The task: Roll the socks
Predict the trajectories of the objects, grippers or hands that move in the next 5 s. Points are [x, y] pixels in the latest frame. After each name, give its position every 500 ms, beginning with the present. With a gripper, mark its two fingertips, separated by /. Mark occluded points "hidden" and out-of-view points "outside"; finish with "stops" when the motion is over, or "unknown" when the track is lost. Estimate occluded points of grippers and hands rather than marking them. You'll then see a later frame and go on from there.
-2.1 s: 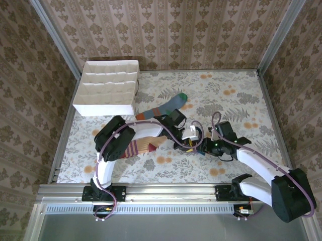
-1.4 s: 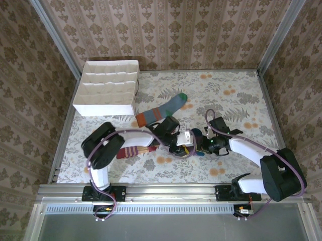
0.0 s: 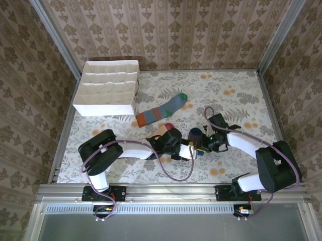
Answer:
robot's left gripper: [192, 147]/[191, 154] [193, 149]/[193, 149] [195, 149]/[195, 149] [194, 148]/[194, 150] [190, 145]/[190, 152] [193, 147]/[192, 153] [194, 147]/[194, 147] [194, 147]/[194, 147] [189, 147]/[190, 151] [193, 146]/[192, 154] [195, 147]/[194, 152]
robot's right gripper: [197, 149]/[198, 149] [196, 147]/[203, 150] [199, 148]/[207, 150] [201, 149]/[202, 149] [201, 149]/[202, 149] [201, 148]/[201, 149] [199, 142]/[206, 144] [199, 144]/[206, 147] [201, 146]/[202, 146] stops

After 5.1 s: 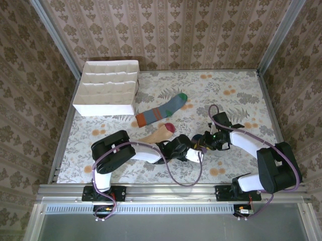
purple and teal sock: [198, 144] [199, 144] [199, 143] [197, 142] [197, 142] [197, 142] [193, 141] [189, 135] [184, 125] [176, 116] [168, 108]
robot's left gripper: [195, 148]/[195, 150] [195, 149]/[195, 149] [195, 146]/[195, 146] [194, 142]/[194, 142] [194, 141]/[194, 141] [194, 141]/[194, 141] [191, 140]/[192, 141] [175, 123]/[182, 134] [168, 117]/[175, 128] [175, 116]/[180, 126] [161, 110]/[168, 119]
robot's right gripper: [200, 145]/[202, 146] [202, 143]/[210, 146] [203, 146]/[211, 151] [201, 141]/[208, 148] [200, 139]/[207, 148] [197, 135]/[204, 144] [195, 135]/[196, 136] [191, 129]/[193, 129] [184, 122]/[186, 121] [176, 114]/[177, 113] [171, 105]/[172, 104]

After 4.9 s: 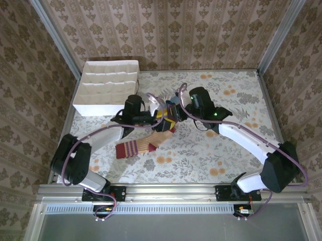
purple and teal sock: [172, 111] [151, 95] [125, 94] [122, 95] [126, 99] [127, 101] stops
robot's left gripper: [168, 113]/[174, 122] [120, 98]/[129, 100] [98, 107]/[107, 103] [102, 108]/[109, 103] [102, 107]/[108, 103] [102, 107]/[107, 104] [102, 107]/[107, 104] [102, 107]/[107, 104] [101, 106]/[106, 102] [106, 103]/[113, 100] [115, 95]/[122, 98]
robot's right gripper: [172, 109]/[173, 108] [152, 90]/[153, 89] [126, 88]/[127, 87] [120, 87]/[121, 85] [122, 93]/[123, 91] [121, 96]/[124, 92] [120, 97]/[127, 89] [117, 92]/[126, 84] [121, 86]/[129, 81] [125, 94]/[132, 91] [132, 88]/[140, 87]

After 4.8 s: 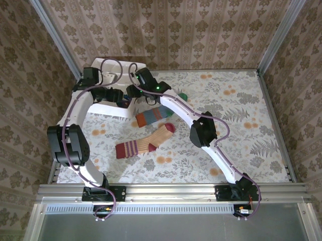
tan and maroon striped sock: [146, 143] [146, 143] [146, 143] [146, 143] [146, 143] [146, 143] [146, 143] [149, 143] [165, 141] [178, 140] [183, 139]
white divided organizer box: [111, 88] [111, 88] [108, 91] [105, 95] stops
robot's left gripper: [113, 94]/[121, 96] [117, 102]/[123, 105] [120, 99]/[120, 99] [123, 98]/[123, 98] [116, 92]/[121, 93] [117, 93]/[122, 95] [129, 125]/[133, 126] [140, 142]/[142, 143] [169, 144]/[171, 144] [159, 127]/[161, 127] [131, 132]/[134, 131]
robot's right gripper: [130, 90]/[137, 88] [133, 87]/[140, 87] [135, 91]/[135, 91] [134, 91]/[134, 91] [133, 89]/[136, 89] [139, 87]/[145, 87] [153, 99]/[161, 100] [159, 134]/[166, 133] [184, 123]/[191, 124] [187, 124]/[196, 123] [156, 154]/[163, 149]

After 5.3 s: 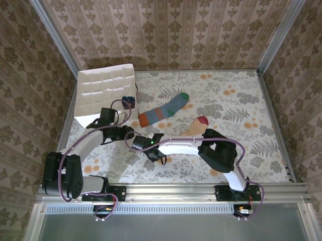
tan and maroon striped sock: [183, 140] [186, 140] [188, 141] [190, 142] [191, 142] stops
robot's left gripper: [129, 134]/[132, 134] [137, 129]/[140, 130] [162, 148]/[162, 157] [174, 154]/[172, 163] [175, 161]/[175, 161] [180, 153]/[180, 153] [180, 155]/[180, 155] [181, 155]/[181, 155] [176, 156]/[175, 159] [176, 154]/[174, 160] [181, 153]/[178, 158]
robot's right gripper: [156, 154]/[162, 150] [170, 158]/[170, 158] [177, 160]/[177, 160] [181, 161]/[181, 161] [182, 160]/[182, 160] [182, 158]/[188, 155] [185, 158]/[192, 157] [188, 158]/[190, 158] [189, 159]/[189, 159] stops

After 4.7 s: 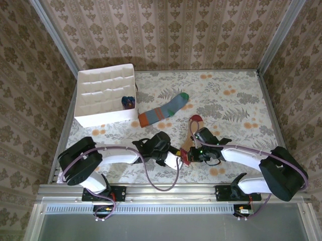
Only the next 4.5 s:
robot's left gripper: [179, 155]/[176, 161] [180, 155]/[180, 155] [182, 157]/[182, 157] [183, 157]/[183, 157] [182, 158]/[182, 158] [182, 157]/[182, 157] [182, 156]/[182, 156] [177, 149]/[177, 152] [179, 142]/[180, 148] [184, 149]/[183, 154]
robot's right gripper: [189, 158]/[189, 158] [187, 157]/[189, 157] [192, 154]/[195, 154] [188, 153]/[194, 153] [191, 149]/[196, 149] [186, 155]/[193, 154] [187, 156]/[190, 155] [192, 154]/[192, 154] stops

